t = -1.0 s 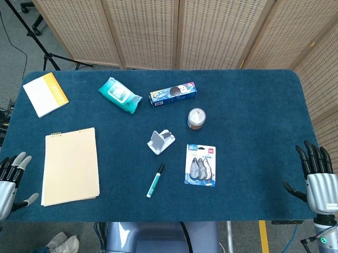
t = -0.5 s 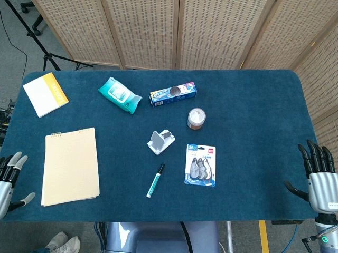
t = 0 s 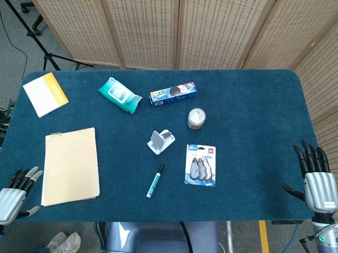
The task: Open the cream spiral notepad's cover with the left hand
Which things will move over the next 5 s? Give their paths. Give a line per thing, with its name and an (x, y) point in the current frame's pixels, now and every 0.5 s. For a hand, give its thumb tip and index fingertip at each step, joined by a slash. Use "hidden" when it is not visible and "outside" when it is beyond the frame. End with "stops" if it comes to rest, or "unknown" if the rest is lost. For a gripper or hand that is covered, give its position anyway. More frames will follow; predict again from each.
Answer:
cream spiral notepad: (70, 167) (70, 167) (70, 167) (70, 167) (71, 166) (72, 164) (72, 165) (72, 166) (72, 171) (72, 178) (71, 179)
left robot hand: (39, 207)/(42, 171) (43, 209)/(49, 176) (43, 208)/(51, 177) (43, 206)/(51, 176) (44, 204)/(53, 177) (44, 201)/(52, 184) (44, 200)/(51, 191) (45, 202)/(50, 197) (48, 208)/(54, 204) (53, 214)/(58, 211) (43, 197)/(48, 193)

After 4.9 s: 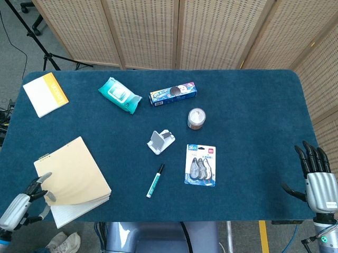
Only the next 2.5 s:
cream spiral notepad: (72, 180) (64, 176) (59, 169) (53, 155) (58, 155) (60, 157)
left robot hand: (49, 206)/(54, 200) (17, 162)/(22, 163) (10, 148)/(15, 151) (2, 145)/(5, 143) outside (12, 140)/(0, 121)
right robot hand: (283, 184)/(295, 146) (282, 184)/(294, 146) (281, 184)/(293, 146) (280, 185)/(291, 147) (279, 185)/(290, 147) (278, 185)/(288, 147)

